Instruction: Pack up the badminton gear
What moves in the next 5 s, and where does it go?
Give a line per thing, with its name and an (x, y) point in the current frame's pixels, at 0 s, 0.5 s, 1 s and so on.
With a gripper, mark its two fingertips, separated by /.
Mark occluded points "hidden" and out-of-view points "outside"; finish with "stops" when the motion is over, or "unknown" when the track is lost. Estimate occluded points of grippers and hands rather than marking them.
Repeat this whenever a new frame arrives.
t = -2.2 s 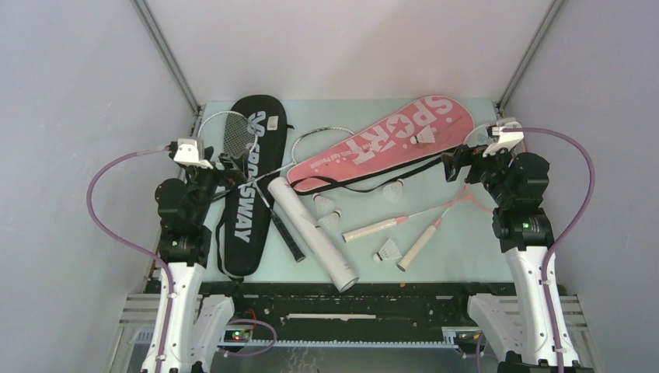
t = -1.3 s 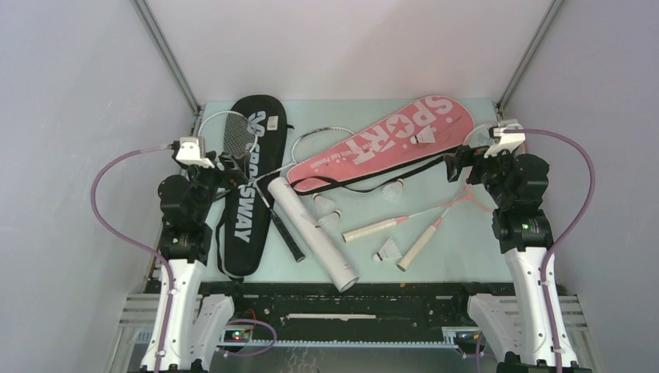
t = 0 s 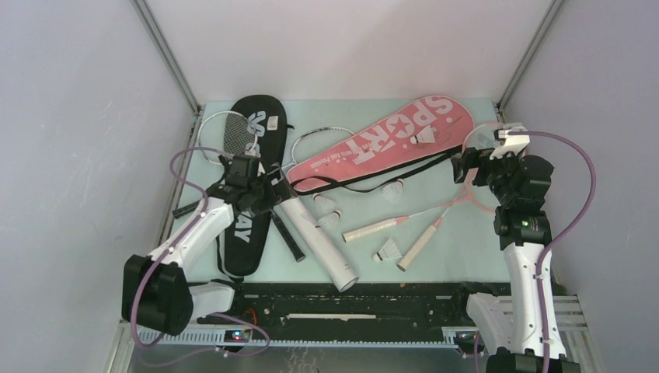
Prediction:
white shuttlecock tube: (312, 233) (312, 233) (312, 233) (313, 233) (313, 230) (307, 208) (301, 174) (301, 174) (308, 188) (319, 196) (328, 204)
clear tube lid: hidden hidden hidden hidden hidden (279, 141) (276, 109) (306, 121) (351, 153) (370, 168) (383, 185)
robot's left gripper: (271, 207)/(295, 195) (278, 214)/(301, 201) (282, 217)/(305, 205) (287, 215)/(308, 204) (289, 205)/(306, 195) (281, 179)/(300, 175) (284, 147)/(302, 154) (285, 152)/(299, 170) (316, 167)/(324, 189) (341, 179)/(344, 200) (348, 187)/(349, 209)
robot's right gripper: (454, 157)/(485, 152) (452, 157)/(483, 152) (450, 158)/(481, 152) (448, 158)/(477, 152) (446, 159)/(475, 152) (443, 160)/(473, 152) (429, 168)/(455, 153) (410, 186)/(431, 164) (403, 197)/(419, 173) (404, 204)/(414, 179) (399, 211)/(407, 183)

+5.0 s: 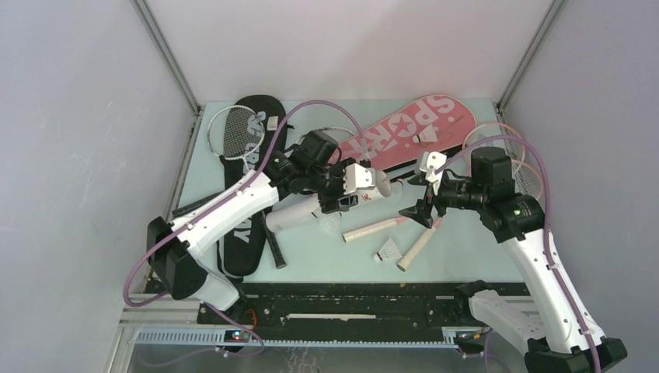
clear tube lid: (383, 184) (386, 191) (388, 197) (389, 196) (390, 193) (390, 193) (390, 196) (391, 196) (393, 197) (394, 200) (397, 205)
robot's left gripper: (347, 187)/(349, 209) (350, 194)/(350, 216) (353, 199)/(352, 221) (350, 198)/(350, 221) (341, 192)/(344, 224) (345, 196)/(346, 220) stops
robot's right gripper: (399, 211)/(407, 183) (385, 210)/(392, 181) (377, 213)/(380, 189) (376, 210)/(379, 189) (378, 205)/(383, 186) (380, 205)/(386, 187) (396, 213)/(405, 185) (395, 217)/(399, 196) (389, 216)/(390, 206) (392, 214)/(392, 214) (399, 218)/(399, 218)

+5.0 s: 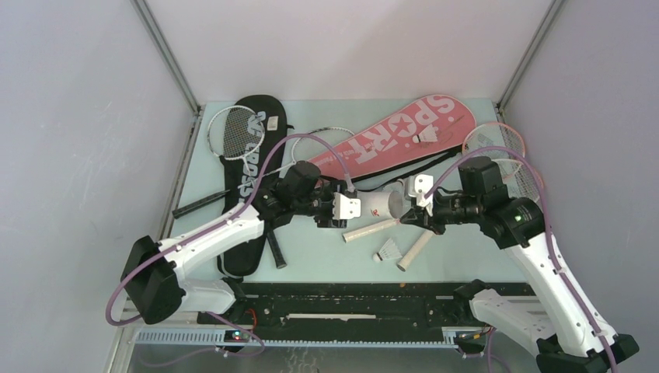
white shuttlecock tube: (339, 207) (335, 205) (331, 201) (324, 198) (316, 204) (312, 201) (311, 199) (312, 197) (312, 197) (310, 190) (308, 183)
clear tube lid: (397, 205) (423, 205) (437, 204) (431, 197) (430, 186) stops
robot's left gripper: (346, 195)/(346, 217) (343, 195)/(343, 217) (339, 186)/(340, 209) (331, 190)/(333, 213) (324, 191)/(327, 214) (320, 188)/(324, 210) (321, 183)/(326, 205) (324, 184)/(328, 206) (324, 185)/(328, 207) (320, 177)/(326, 198) (317, 170)/(323, 192)
robot's right gripper: (401, 219)/(401, 219) (423, 207)/(423, 207) (440, 219)/(440, 219) (429, 195)/(429, 195) (422, 191)/(422, 191) (415, 174)/(430, 166) (428, 128)/(445, 124) (425, 131)/(437, 131) (425, 136)/(427, 136) (432, 137)/(432, 137) (432, 142)/(432, 142)

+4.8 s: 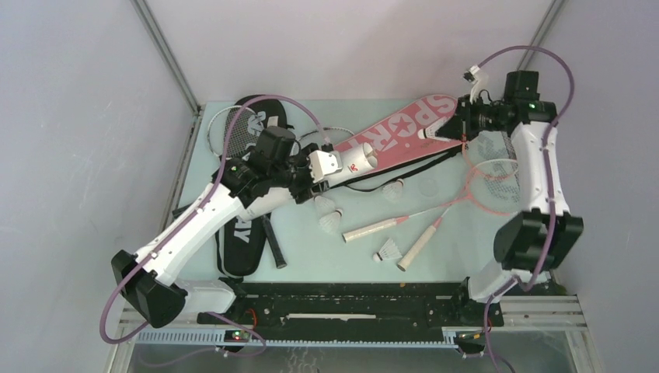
white shuttlecock tube: (307, 181) (310, 187) (308, 191) (309, 192) (310, 193) stops
white shuttlecock: (433, 130) (403, 165) (393, 172) (387, 171) (383, 165) (368, 170) (366, 173) (364, 179) (364, 174) (364, 180) (363, 185)
robot's left gripper: (316, 170)/(322, 191) (319, 176)/(324, 197) (319, 179)/(324, 200) (319, 180)/(324, 202) (321, 181)/(325, 203) (322, 182)/(325, 204) (322, 183)/(325, 204) (324, 188)/(327, 209) (323, 181)/(327, 202) (321, 184)/(324, 206) (318, 190)/(320, 213)
robot's right gripper: (436, 133)/(436, 133) (410, 169)/(410, 169) (389, 176)/(389, 176) (396, 168)/(396, 168) (387, 172)/(387, 172) (372, 183)/(373, 180) (372, 197)/(371, 181) (363, 208)/(362, 189) (378, 196)/(383, 170) (401, 186)/(415, 168) (395, 191)/(411, 179)

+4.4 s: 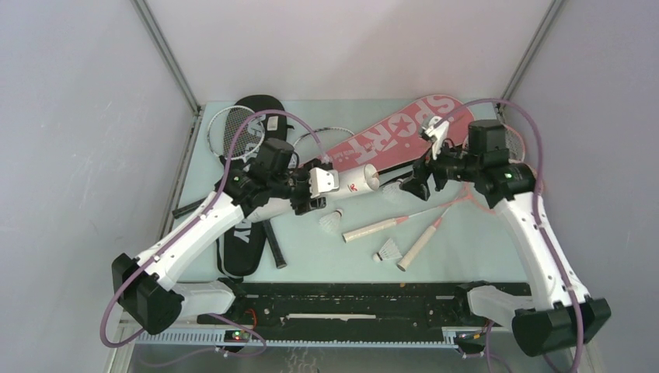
white shuttlecock tube: (312, 195) (310, 198) (307, 200) (306, 201) (306, 201) (300, 202) (301, 203) (304, 203) (307, 204) (311, 207) (315, 207)
white shuttlecock: (364, 179) (363, 184) (362, 189) (361, 191) (360, 193) (354, 203) hidden hidden hidden hidden hidden
white shuttlecock: (393, 191) (393, 191) (393, 191) (400, 184) (413, 172) (398, 184) (379, 205) (369, 205) (366, 203) hidden hidden
robot's left gripper: (322, 183)/(325, 205) (319, 189)/(320, 212) (317, 191)/(319, 213) (317, 190)/(318, 213) (317, 189)/(317, 212) (309, 189)/(307, 212) (311, 191)/(308, 213) (313, 192)/(311, 214) (316, 194)/(314, 216) (323, 199)/(321, 221) (329, 200)/(328, 222)
robot's right gripper: (401, 184)/(414, 165) (397, 190)/(413, 177) (396, 194)/(406, 185) (404, 189)/(404, 189) (419, 172)/(419, 172) (408, 184)/(408, 184) (385, 204)/(385, 204) (372, 207)/(372, 207) (368, 203)/(373, 191) (364, 203)/(371, 186) (360, 203)/(371, 180)

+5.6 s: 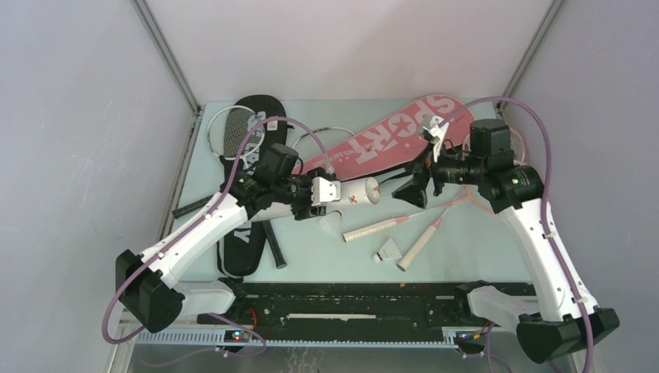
white shuttlecock tube: (312, 201) (300, 198) (293, 198) (291, 196) (291, 195) (292, 195) (295, 195) (295, 196) (296, 197) (297, 197) (300, 202)
white shuttlecock: (367, 191) (356, 196) (349, 197) (346, 195) (346, 191) (346, 186) (347, 183) hidden hidden hidden hidden
white shuttlecock: (387, 251) (387, 251) (387, 251) (387, 251) (386, 230) (384, 195) (375, 173) (361, 182) (352, 183) (351, 182) hidden
robot's left gripper: (323, 190)/(324, 212) (309, 189)/(309, 211) (301, 186)/(301, 208) (299, 185)/(300, 208) (299, 185)/(300, 207) (301, 184)/(304, 206) (303, 184)/(306, 207) (304, 185)/(307, 208) (306, 185)/(309, 207) (307, 185)/(310, 207) (315, 189)/(318, 211)
robot's right gripper: (393, 192)/(404, 169) (401, 236)/(410, 220) (393, 250)/(401, 238) (391, 253)/(393, 250) (389, 241)/(389, 241) (392, 199)/(392, 199) (383, 181)/(383, 181) (368, 191)/(368, 191) (355, 195)/(356, 194) (354, 206)/(355, 192) (348, 212)/(348, 194)

